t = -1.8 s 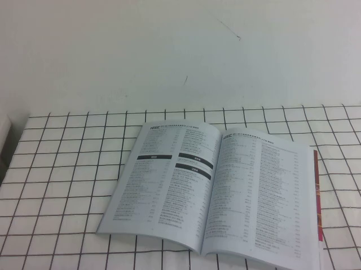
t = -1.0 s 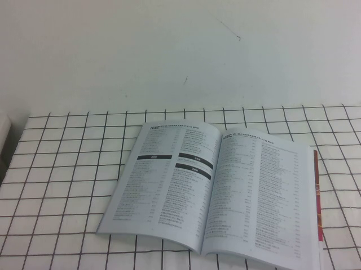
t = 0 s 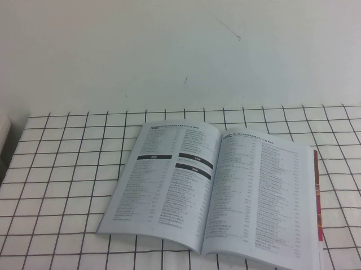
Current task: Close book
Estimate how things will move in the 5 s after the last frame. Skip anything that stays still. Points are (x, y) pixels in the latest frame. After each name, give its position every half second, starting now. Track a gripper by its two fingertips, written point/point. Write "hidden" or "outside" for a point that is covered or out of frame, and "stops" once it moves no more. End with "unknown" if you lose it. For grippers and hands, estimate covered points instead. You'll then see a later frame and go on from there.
left gripper: outside outside outside outside outside outside (115, 162)/(114, 172) (117, 157)/(116, 167) (123, 168)/(121, 181) (134, 161)/(132, 173) (128, 163)/(126, 171)
right gripper: outside outside outside outside outside outside (292, 195)/(305, 213) (257, 204)/(264, 213) (256, 206)/(261, 214) (254, 206)/(259, 214) (253, 206)/(258, 214)

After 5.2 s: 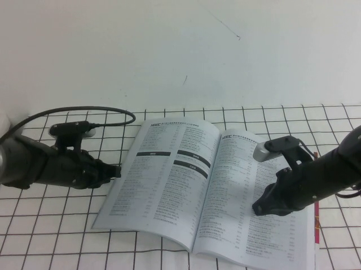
white catalogue book: (210, 191) (222, 189) (251, 187) (262, 202) stops
left gripper: (120, 168)/(119, 176) (144, 166)/(143, 175) (190, 144)/(190, 153) (161, 137)/(160, 153) (64, 141)/(55, 186) (5, 213)/(0, 236) (7, 224)/(0, 248) (14, 237)/(0, 262) outside outside outside
right gripper: (253, 206)/(257, 214) (253, 207)/(258, 215) (275, 206)/(280, 214) (353, 199)/(360, 208) outside outside outside outside outside outside outside

